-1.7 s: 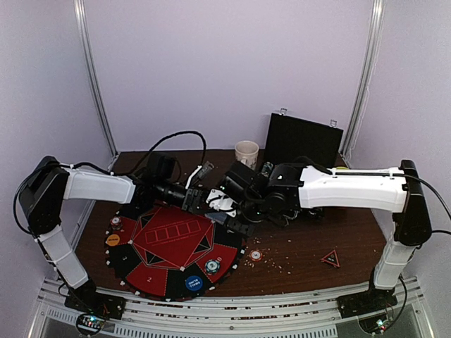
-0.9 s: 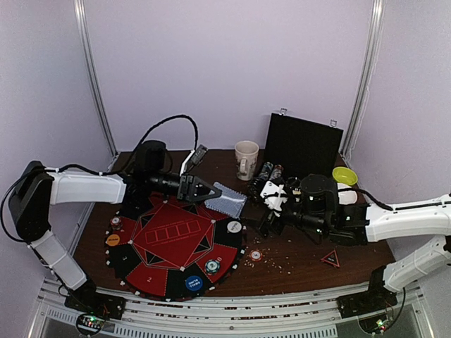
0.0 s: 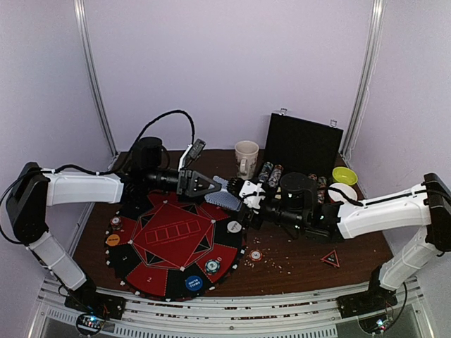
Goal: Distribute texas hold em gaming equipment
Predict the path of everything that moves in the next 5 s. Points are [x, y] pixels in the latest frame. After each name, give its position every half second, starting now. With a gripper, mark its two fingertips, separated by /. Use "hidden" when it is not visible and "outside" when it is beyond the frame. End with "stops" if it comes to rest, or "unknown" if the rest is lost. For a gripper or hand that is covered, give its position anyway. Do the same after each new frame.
deck of blue-backed playing cards: [224, 194] [224, 193] [224, 193] [223, 193] [224, 193] [225, 193] [233, 190] [254, 195] [276, 200] [285, 201] [286, 202]
blue-backed playing card: hidden hidden hidden hidden [218, 203] [212, 220] [221, 259] [227, 260] stops
left gripper: [222, 186]/[221, 189] [222, 186]/[220, 189] [222, 185]/[220, 189] [221, 185]/[219, 189] [219, 184]/[216, 190] [215, 181]/[211, 191] [207, 193]/[201, 201] [207, 212]/[199, 217] [223, 229]/[214, 233] [235, 245]/[226, 249] [232, 251]/[225, 254]
right gripper: [229, 186]/[229, 210] [229, 187]/[229, 207] [229, 187]/[229, 205] [228, 188]/[228, 202] [228, 189]/[229, 200] [228, 188]/[229, 199] [236, 185]/[237, 196] [259, 190]/[258, 200] [282, 196]/[279, 206] [291, 196]/[287, 206] [292, 197]/[288, 208]

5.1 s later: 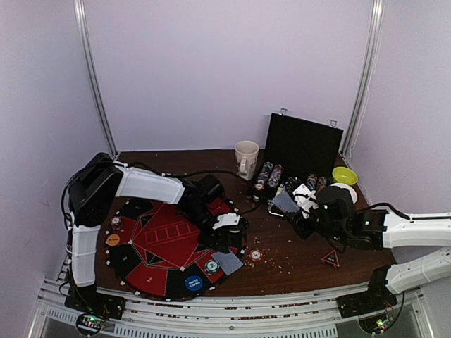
blue-backed playing card: [227, 260] [234, 251] [240, 243] [227, 239] [195, 268] [178, 283] [168, 292] [173, 285] stops
left gripper: [231, 251]/[225, 254] [233, 240]/[229, 243] [235, 230]/[233, 233] [222, 225]/[219, 228] [191, 253]/[188, 255] [178, 268]/[174, 270] [171, 277]/[168, 279] [175, 272]/[171, 273] stops

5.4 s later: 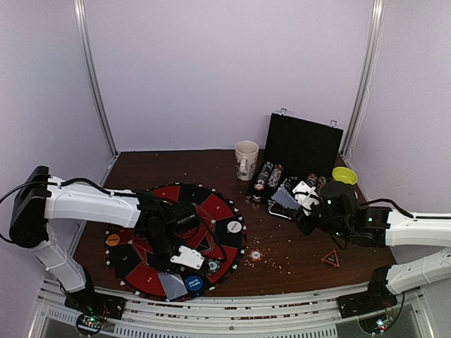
deck of blue-backed playing cards: [286, 197] [285, 198] [283, 199] [282, 198] [280, 198] [278, 196] [273, 191] [269, 187] [260, 190] stops
blue-backed playing card: [173, 284] [142, 223] [124, 188] [126, 196] [127, 204] [128, 209] stops
left gripper: [174, 272]/[171, 273] [138, 215]/[136, 218] [117, 183]/[115, 186] [120, 189]/[116, 192] [123, 196]/[117, 198] [139, 193]/[131, 196] [177, 172]/[168, 177] [215, 151]/[205, 158] [249, 174]/[239, 181] [256, 181]/[251, 187] [254, 181]/[251, 185]
right gripper: [291, 192]/[289, 204] [290, 193]/[287, 204] [288, 193]/[286, 205] [286, 193]/[284, 204] [284, 192]/[283, 203] [282, 190]/[280, 201] [278, 185]/[276, 197] [274, 180]/[272, 193] [266, 182]/[263, 197] [263, 184]/[260, 198] [263, 183]/[259, 198]

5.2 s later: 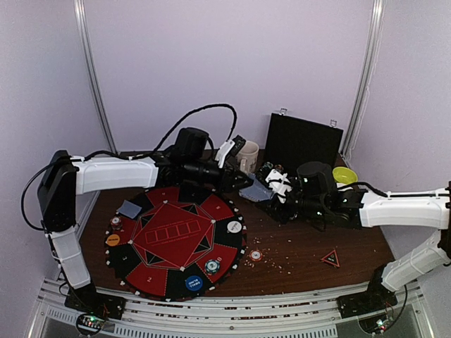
blue-backed playing card: [256, 187] [256, 186] [255, 185] [252, 185] [242, 183] [226, 179] [199, 203] [187, 231] [179, 255] [172, 278] [170, 286]
left gripper: [254, 181]/[252, 184] [253, 181]/[251, 184] [249, 179]/[247, 182] [244, 177]/[242, 180] [232, 173]/[229, 177] [214, 169]/[212, 173] [190, 191]/[187, 195] [181, 218]/[178, 221] [177, 242]/[174, 244] [174, 265]/[171, 266] [174, 266]/[167, 268]
right gripper: [263, 183]/[259, 198] [263, 182]/[259, 197] [263, 183]/[259, 197] [263, 183]/[260, 198] [264, 183]/[261, 198] [265, 183]/[262, 197] [267, 181]/[264, 196] [268, 181]/[265, 195] stops

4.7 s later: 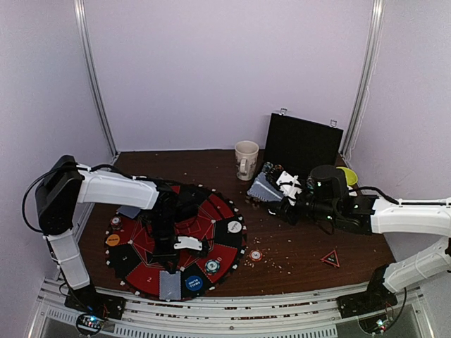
left gripper: [173, 272]/[170, 273] [174, 264]/[165, 265] [210, 199]/[199, 206] [248, 176]/[240, 184] [255, 179]/[250, 185] [256, 183]/[254, 187] [255, 182]/[252, 186] [250, 175]/[248, 179] [249, 174]/[247, 178] [243, 177]/[240, 181] [245, 178]/[240, 183]

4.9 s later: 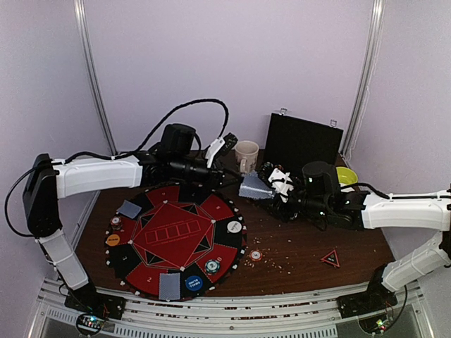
blue-backed playing card: [255, 186] [255, 185] [242, 170] [182, 145] [133, 174] [127, 196] [131, 202] [131, 205] [130, 206] stops
left gripper: [243, 177]/[238, 182] [248, 181]/[246, 184] [232, 166]/[230, 169] [177, 142]/[175, 145] [130, 167]/[127, 171] [124, 189]/[120, 192] [129, 196]/[125, 198] [129, 197]/[125, 199] [129, 199]/[125, 201] [130, 200]/[124, 202] [131, 196]/[122, 200]

